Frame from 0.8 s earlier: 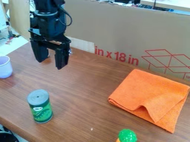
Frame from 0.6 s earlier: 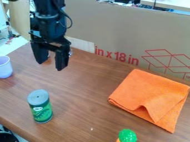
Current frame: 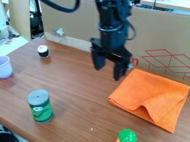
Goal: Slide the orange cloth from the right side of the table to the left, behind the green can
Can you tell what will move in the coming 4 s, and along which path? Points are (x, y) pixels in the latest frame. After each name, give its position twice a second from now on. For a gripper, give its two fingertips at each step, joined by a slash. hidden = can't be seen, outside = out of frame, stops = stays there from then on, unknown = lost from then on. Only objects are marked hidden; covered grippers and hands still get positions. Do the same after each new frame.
orange cloth: (151, 98) (151, 98) (151, 98) (148, 98) (137, 95) (110, 86) (77, 76) (65, 78) (58, 79)
black robot gripper: (99, 69)/(118, 79) (123, 76)/(143, 83) (130, 91)/(148, 101) (129, 98)/(147, 108) (119, 96)/(136, 106) (93, 88)/(109, 96) (61, 78)/(75, 84) (49, 79)/(62, 86) (42, 80)/(53, 87)

